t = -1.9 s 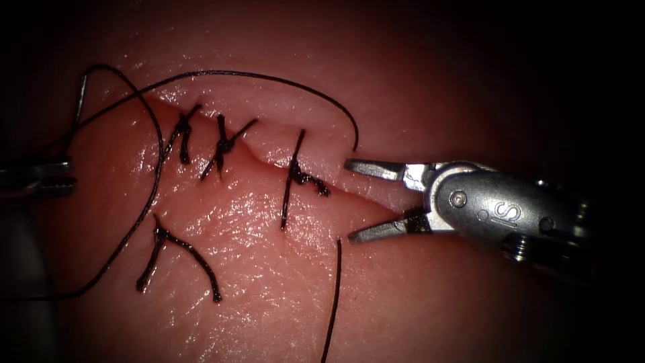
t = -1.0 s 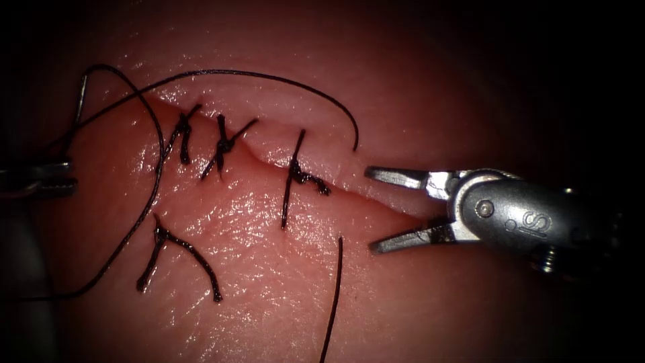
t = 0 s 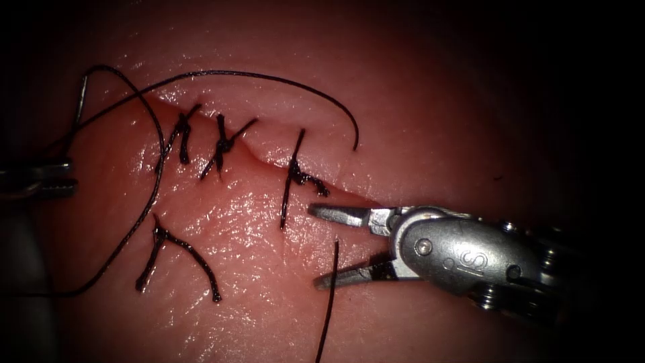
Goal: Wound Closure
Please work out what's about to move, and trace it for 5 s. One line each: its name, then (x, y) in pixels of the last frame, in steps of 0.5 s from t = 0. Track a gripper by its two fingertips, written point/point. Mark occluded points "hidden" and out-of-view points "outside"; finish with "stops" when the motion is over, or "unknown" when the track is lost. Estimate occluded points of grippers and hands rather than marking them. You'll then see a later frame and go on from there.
black suture thread: (201, 176) (201, 181) (203, 183) (205, 188) (205, 190) (205, 188) (205, 187) (205, 187) (202, 188) (212, 187) (240, 189)
curved metal suture needle: (79, 113) (79, 113) (81, 114) (84, 117) (86, 118) stops
left gripper: (73, 165)/(77, 186) (73, 165)/(77, 186) (74, 166)/(79, 187) (77, 169)/(82, 189) (79, 170)/(83, 191) (79, 171)/(83, 191) (80, 172)/(84, 192) stops
right gripper: (309, 210)/(315, 283) (315, 237)/(318, 273) (305, 304)/(306, 315) outside outside outside (337, 282)/(344, 345) (324, 230)/(330, 300) (313, 246)/(314, 259) (316, 282)/(317, 293) (303, 359)/(304, 362)

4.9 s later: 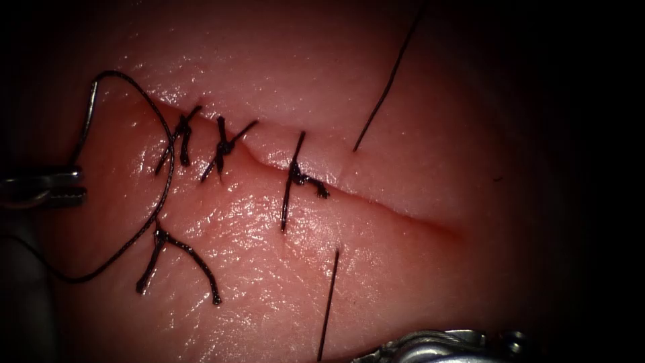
right gripper: (300, 362)/(301, 362) (313, 343)/(317, 362) (327, 323)/(332, 362) (340, 304)/(348, 362) (329, 264)/(336, 329) (319, 225)/(325, 295) (315, 252)/(317, 276) (302, 317)/(304, 329) outside outside (279, 362)/(284, 362)

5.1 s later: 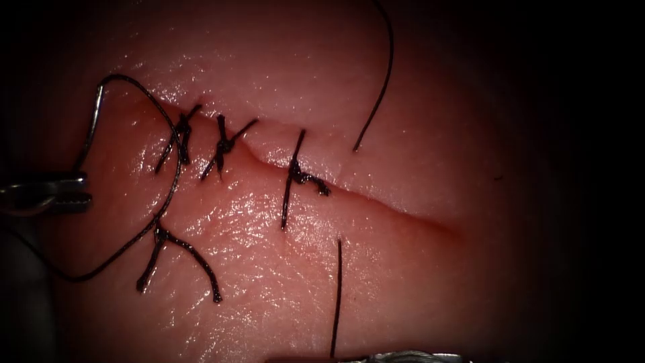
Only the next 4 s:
right gripper: (279, 362)/(284, 362) (357, 278)/(366, 358) (355, 234)/(362, 311) (354, 190)/(358, 263) (335, 195)/(340, 270) (315, 227)/(318, 275) (308, 253)/(309, 277) (309, 262)/(310, 279) (309, 267)/(310, 280)

